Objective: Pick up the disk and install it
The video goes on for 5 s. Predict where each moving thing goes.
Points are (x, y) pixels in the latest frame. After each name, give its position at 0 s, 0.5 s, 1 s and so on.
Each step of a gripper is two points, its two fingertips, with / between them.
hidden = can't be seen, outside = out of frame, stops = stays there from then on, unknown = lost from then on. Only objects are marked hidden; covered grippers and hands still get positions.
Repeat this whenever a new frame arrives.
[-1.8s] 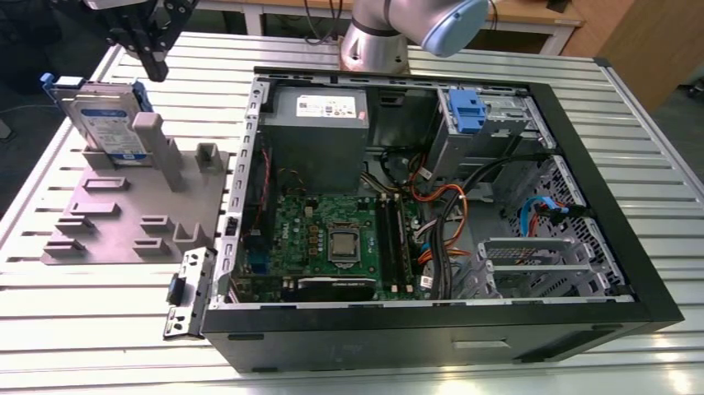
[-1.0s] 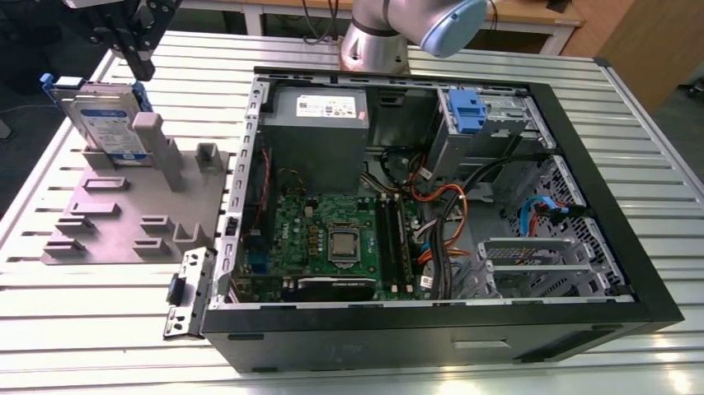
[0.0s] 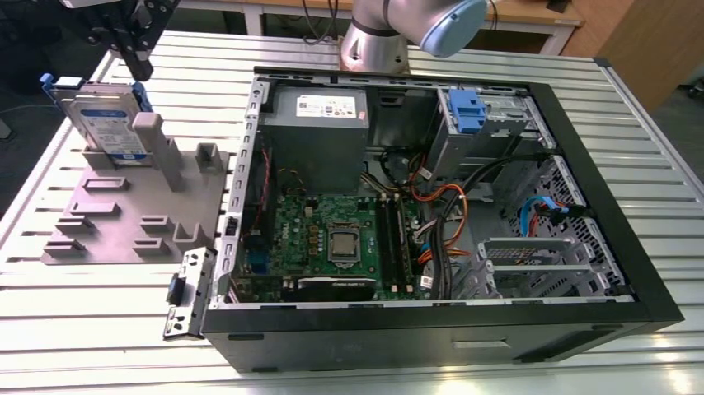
gripper: (146, 75)/(145, 75) (143, 75)/(143, 75) (139, 75)/(138, 75) (134, 75)/(134, 75) (133, 75)/(133, 75) (133, 75)/(133, 75) (133, 75)/(132, 75) (129, 75)/(128, 75) (120, 72)/(119, 72) (104, 71)/(103, 71) (96, 71)/(95, 71)

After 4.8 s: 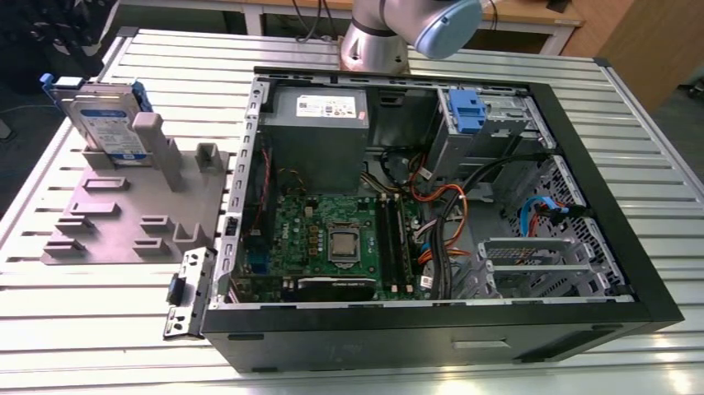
gripper: (96, 71)/(96, 71) (96, 71)/(95, 71) (96, 71)/(95, 71) (96, 71)/(95, 71) (95, 71)/(95, 71) (95, 71)/(95, 71) (94, 71)/(93, 71) (84, 70)/(83, 70) (73, 67)/(72, 67) (65, 67)/(65, 67) (63, 69)/(62, 69)

